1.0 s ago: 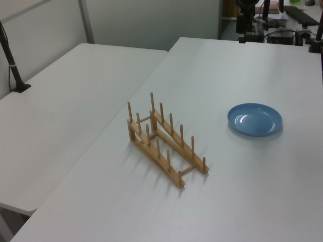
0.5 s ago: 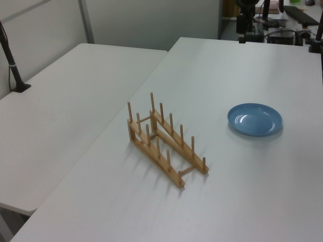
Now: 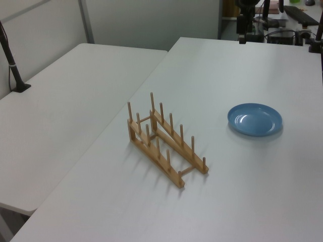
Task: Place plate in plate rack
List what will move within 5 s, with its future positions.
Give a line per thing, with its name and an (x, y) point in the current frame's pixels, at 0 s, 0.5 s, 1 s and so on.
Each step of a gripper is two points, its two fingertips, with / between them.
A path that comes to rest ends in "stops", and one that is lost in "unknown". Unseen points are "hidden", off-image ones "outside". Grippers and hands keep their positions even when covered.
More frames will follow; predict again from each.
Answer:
blue plate: (255, 119) (255, 119) (255, 119) (255, 119) (253, 118) (246, 112) (227, 97) (194, 86) (170, 82) (154, 86) (158, 100)
gripper: (249, 33)/(243, 44) (249, 48)/(249, 58) (247, 75)/(252, 87) (248, 97)/(251, 104) (249, 104)/(251, 107) (242, 97)/(242, 98) (228, 77)/(228, 78) (206, 62)/(206, 63) (180, 60)/(180, 61) (171, 62)/(170, 63) (173, 74)/(173, 75)

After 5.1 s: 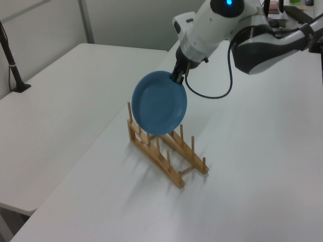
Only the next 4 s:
blue plate: (159, 103) (165, 113) (170, 120) stops
gripper: (174, 77)/(173, 78) (176, 84)/(175, 86) (179, 75)/(174, 92) (182, 65)/(173, 88) (192, 56)/(182, 75) (209, 43)/(200, 58) (228, 34)/(222, 46) (242, 26)/(237, 37) (245, 28)/(239, 38)

